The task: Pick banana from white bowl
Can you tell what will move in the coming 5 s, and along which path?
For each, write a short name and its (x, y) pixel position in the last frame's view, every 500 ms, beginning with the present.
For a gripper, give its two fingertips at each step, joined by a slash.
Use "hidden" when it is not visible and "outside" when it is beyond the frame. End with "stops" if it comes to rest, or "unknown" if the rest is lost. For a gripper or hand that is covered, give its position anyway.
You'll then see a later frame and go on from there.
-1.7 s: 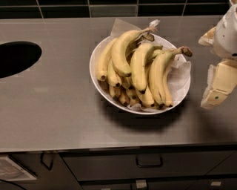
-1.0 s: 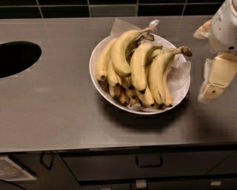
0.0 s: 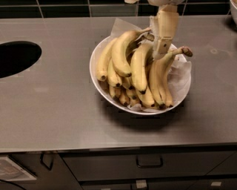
robot gripper: (126, 1)/(156, 58) (120, 0)/(150, 53) (114, 0)/(143, 50) (116, 6)/(139, 52) (116, 12)/(137, 54) (114, 18)/(134, 55) (109, 19)/(127, 52) (105, 19)/(122, 50) (106, 15)/(123, 47) (108, 10)/(126, 43) (110, 5)/(129, 39)

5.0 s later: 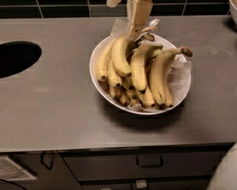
robot gripper: (110, 5)/(129, 39) (111, 8)/(129, 40) (115, 12)/(132, 43) (120, 16)/(136, 45) (122, 20)/(136, 47) (122, 23)/(135, 47) (121, 24)/(135, 47) (120, 25)/(134, 47) (121, 27)/(134, 46) (122, 28)/(134, 46) (122, 29)/(133, 47)

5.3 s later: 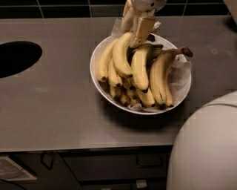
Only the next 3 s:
yellow banana: (124, 51) (124, 51) (124, 50) (123, 49) (121, 45) (121, 41) (131, 44)
robot gripper: (124, 32)/(133, 47) (124, 32)/(133, 47) (125, 33)/(133, 46) (124, 31)/(132, 44) (123, 28)/(130, 40) (123, 21)/(131, 35) (136, 20)/(144, 37)

